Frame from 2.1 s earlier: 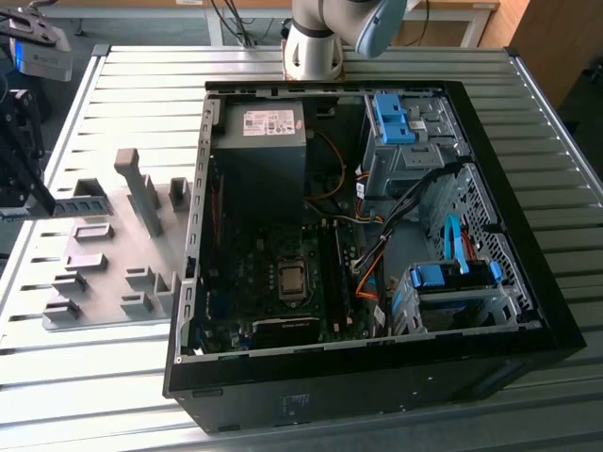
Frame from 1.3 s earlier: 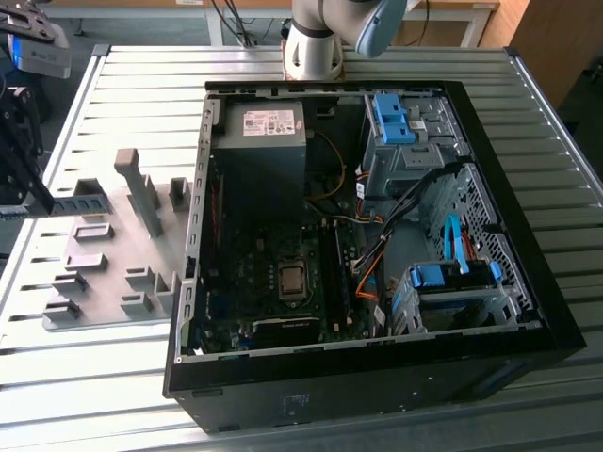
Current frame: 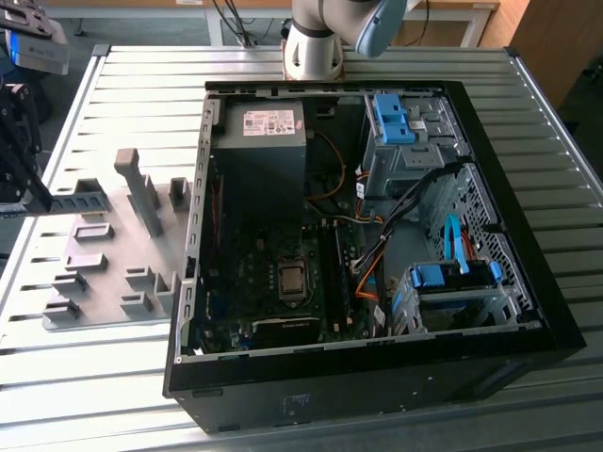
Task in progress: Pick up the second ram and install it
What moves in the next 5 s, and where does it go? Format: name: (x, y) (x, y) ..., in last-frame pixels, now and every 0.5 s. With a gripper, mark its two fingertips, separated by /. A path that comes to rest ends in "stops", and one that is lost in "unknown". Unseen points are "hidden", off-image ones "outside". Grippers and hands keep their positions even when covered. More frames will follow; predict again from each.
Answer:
RAM stick: (49, 204) (47, 202) (47, 200) (46, 200) (46, 199) (46, 198) (45, 197) (45, 196) (43, 195) (40, 189) (36, 183)
robot gripper: (41, 210)/(42, 206) (39, 208)/(41, 205) (38, 207)/(40, 203) (38, 206)/(40, 202) (37, 206)/(39, 202) (37, 205)/(38, 201) (36, 205)/(38, 201) (36, 204)/(37, 200) (35, 202)/(37, 199) (31, 196)/(33, 192) (28, 190)/(29, 186)

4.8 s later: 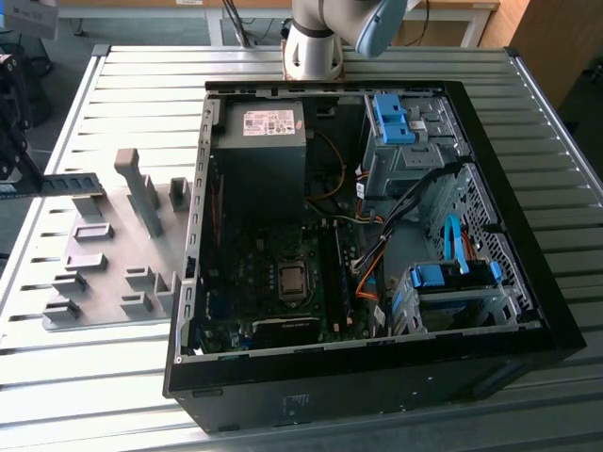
RAM stick: (38, 186) (34, 179) (30, 173) (25, 166) (22, 161) (20, 157) (18, 154) (16, 151) (21, 151) (26, 151) (30, 151)
robot gripper: (29, 192)/(31, 188) (25, 186)/(27, 182) (21, 180)/(23, 176) (16, 173)/(18, 169) (13, 168)/(15, 165) (10, 165)/(12, 161) (8, 162)/(10, 158) (6, 158)/(8, 154) (11, 158)/(13, 154) (16, 158)/(18, 154) (20, 158)/(22, 154)

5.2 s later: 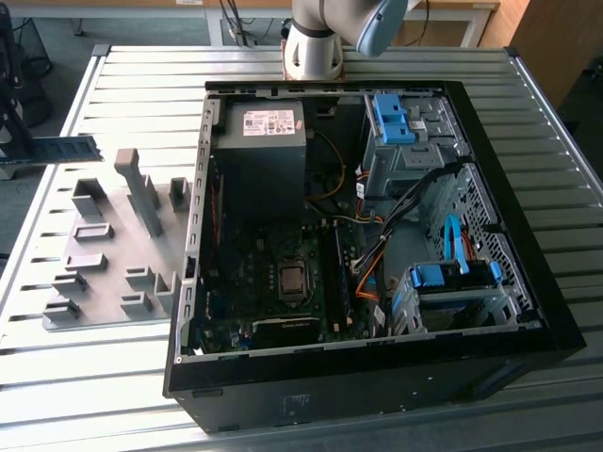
RAM stick: (32, 151) (34, 151) (34, 151) (36, 151) (39, 151) (44, 150) (50, 150) (55, 150) (61, 150) (66, 150) (70, 149)
robot gripper: (22, 158)/(24, 154) (23, 158)/(25, 154) (25, 158)/(27, 154) (27, 158)/(28, 154) (30, 158)/(31, 154) (35, 158)/(36, 154) (40, 158)/(42, 154) (46, 158)/(48, 154) (51, 157)/(53, 154) (56, 157)/(58, 153) (60, 157)/(62, 153)

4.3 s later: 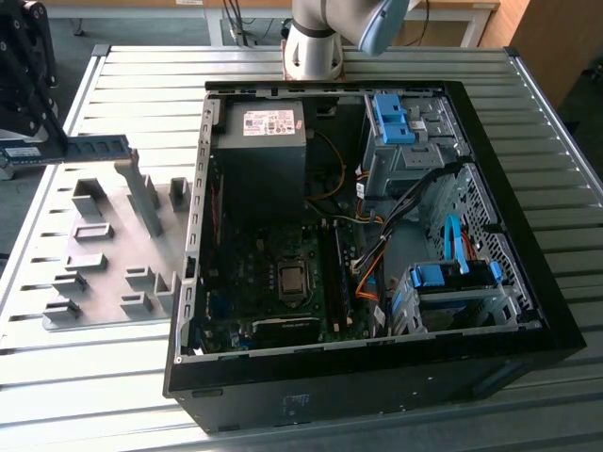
RAM stick: (64, 150) (68, 149) (72, 149) (76, 149) (79, 149) (83, 149) (87, 149) (91, 149) (95, 149) (98, 149) (101, 148)
robot gripper: (55, 157)/(57, 153) (59, 157)/(61, 153) (63, 157)/(65, 153) (67, 156)/(69, 153) (71, 156)/(73, 153) (74, 156)/(76, 153) (78, 156)/(80, 152) (82, 156)/(84, 152) (86, 155)/(87, 152) (89, 155)/(91, 152) (93, 155)/(94, 152)

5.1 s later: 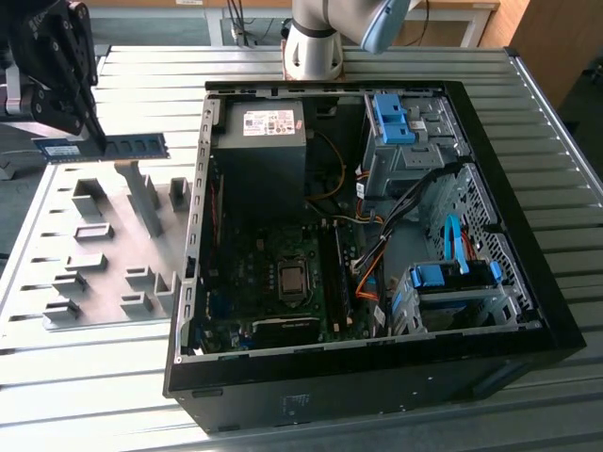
RAM stick: (102, 148) (105, 148) (107, 148) (110, 148) (113, 148) (116, 148) (120, 148) (123, 147) (126, 147) (129, 147) (131, 147)
robot gripper: (93, 155)/(95, 152) (96, 155)/(98, 151) (98, 155)/(100, 151) (101, 154)/(103, 151) (104, 154)/(106, 151) (107, 154)/(109, 151) (110, 154)/(112, 151) (113, 154)/(115, 150) (117, 154)/(118, 150) (119, 153)/(121, 150) (122, 153)/(124, 150)

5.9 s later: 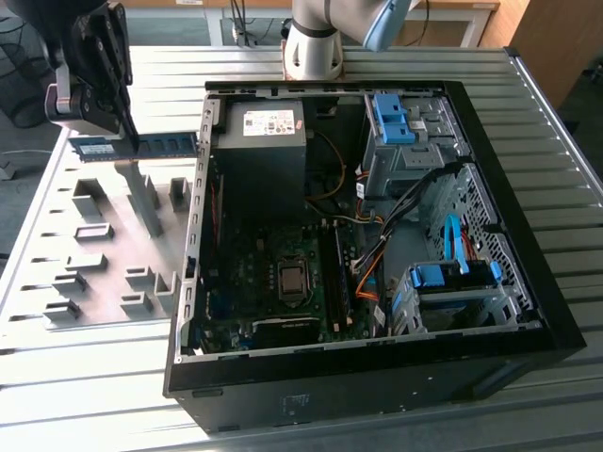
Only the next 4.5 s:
RAM stick: (136, 147) (138, 147) (141, 146) (144, 146) (146, 146) (151, 146) (155, 146) (160, 146) (165, 145) (171, 145)
robot gripper: (127, 153)/(129, 150) (130, 153)/(132, 150) (133, 153)/(134, 150) (135, 153)/(137, 150) (138, 153)/(140, 150) (142, 153)/(144, 150) (147, 153)/(149, 150) (152, 153)/(154, 149) (157, 153)/(159, 149) (162, 153)/(164, 149)

